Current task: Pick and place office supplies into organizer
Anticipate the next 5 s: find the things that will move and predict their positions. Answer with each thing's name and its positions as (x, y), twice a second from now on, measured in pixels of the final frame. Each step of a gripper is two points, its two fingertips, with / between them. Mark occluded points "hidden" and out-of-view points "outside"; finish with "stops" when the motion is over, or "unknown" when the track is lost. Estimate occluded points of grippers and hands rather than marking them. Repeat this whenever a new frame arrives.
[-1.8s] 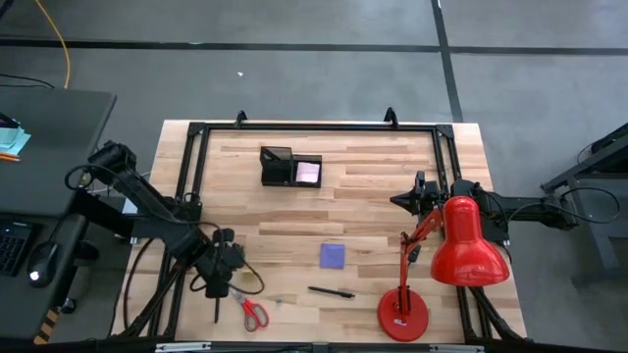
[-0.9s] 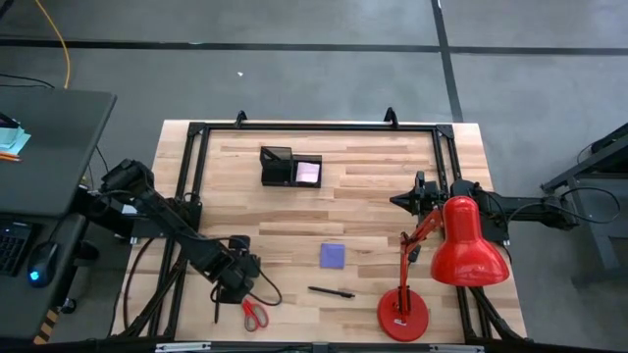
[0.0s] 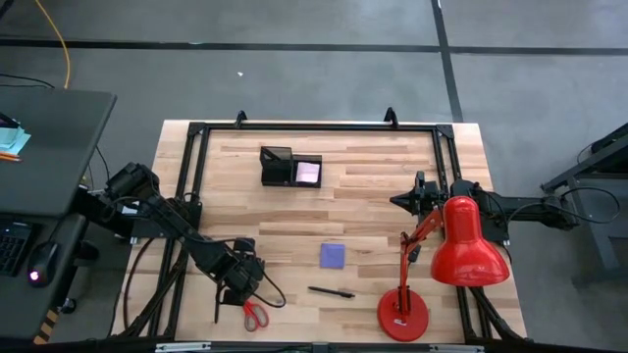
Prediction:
robot's left gripper: (252, 270)/(250, 279) (252, 272)/(251, 278) (253, 274)/(253, 274) (254, 272)/(254, 272) (256, 266)/(256, 266) (267, 239)/(267, 239) (279, 207)/(279, 207) (282, 178)/(282, 178) (280, 169)/(280, 169) (280, 168)/(280, 170) (278, 173)/(279, 180)

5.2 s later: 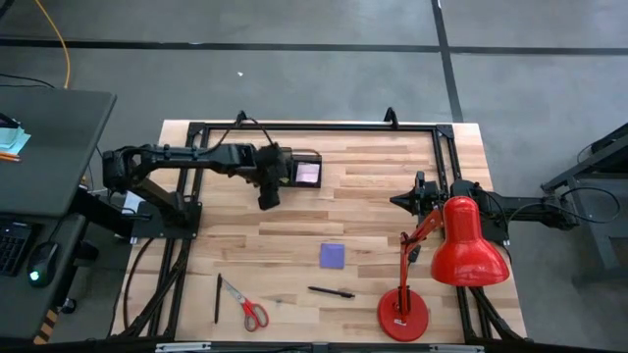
robot's left gripper: (276, 185)/(277, 190) (268, 228)/(267, 233) (252, 268)/(249, 273) (246, 296)/(243, 302) (253, 312)/(249, 317) (259, 304)/(256, 309) (257, 302)/(254, 308) (258, 314)/(254, 319) (253, 312)/(250, 317) (249, 323)/(245, 329) (248, 324)/(245, 329)

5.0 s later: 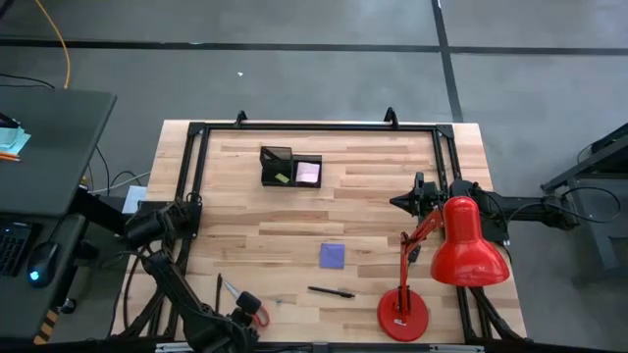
red-handled scissors: (248, 307) (249, 305) (250, 305) (254, 302) (256, 293) (256, 282) (254, 269) (240, 244) (228, 195) (216, 160) (222, 161)
robot's left gripper: (248, 324)/(245, 329) (254, 324)/(250, 329) (256, 324)/(253, 328) (259, 323)/(259, 323) (271, 309)/(271, 309) (274, 300)/(273, 300) (260, 293)/(260, 294) (253, 261)/(253, 262) (240, 203)/(241, 204) (227, 165)/(227, 165) (230, 172)/(230, 173)

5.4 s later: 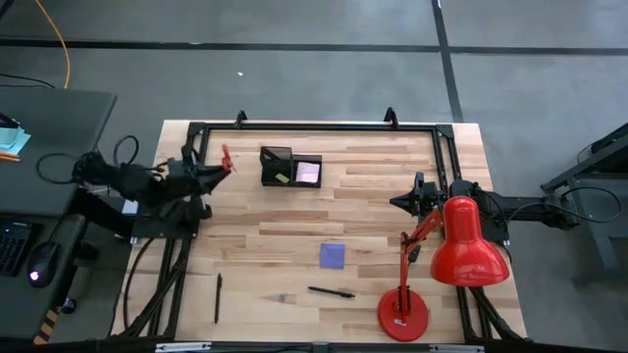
red-handled scissors: (227, 162) (249, 156) (271, 144) (279, 141) (287, 148) (286, 145) (287, 148) stops
robot's left gripper: (232, 168)/(232, 169) (254, 160)/(254, 161) (275, 149)/(275, 150) (283, 143)/(283, 144) (291, 148)/(292, 150) (290, 145)/(291, 146) (288, 145)/(291, 152) (286, 146)/(291, 156) (279, 143)/(284, 153) (267, 170)/(269, 181) (264, 220)/(262, 233)

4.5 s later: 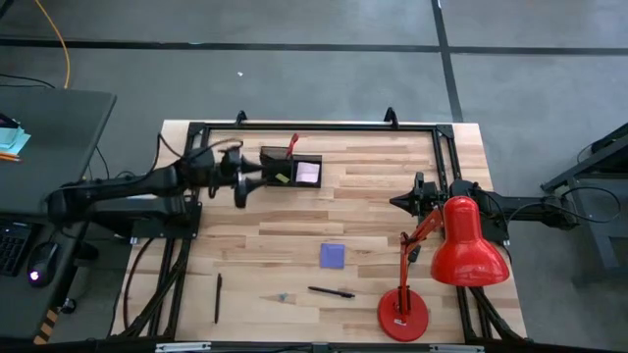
robot's left gripper: (267, 170)/(269, 181) (264, 220)/(262, 233) (258, 241)/(256, 254) (258, 270)/(255, 284) (263, 281)/(262, 294) (264, 290)/(262, 301) (266, 302)/(263, 313) (266, 306)/(265, 319) (269, 300)/(270, 315) (279, 293)/(282, 307) (285, 287)/(288, 302)

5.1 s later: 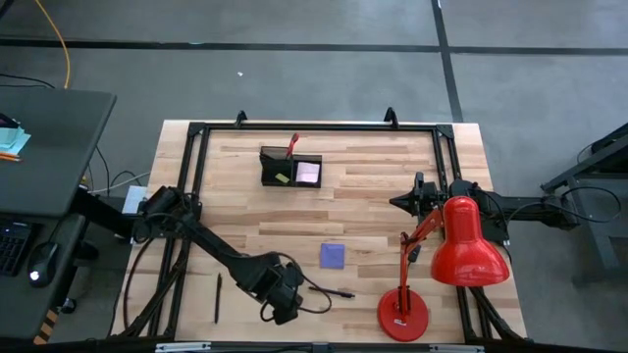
robot's left gripper: (284, 283)/(288, 297) (279, 284)/(285, 297) (277, 291)/(284, 303) (279, 289)/(286, 302) (279, 289)/(285, 302) (280, 290)/(286, 303) (280, 290)/(285, 301) (283, 293)/(284, 296) (284, 292)/(285, 295) (289, 285)/(290, 287) (293, 273)/(294, 276)

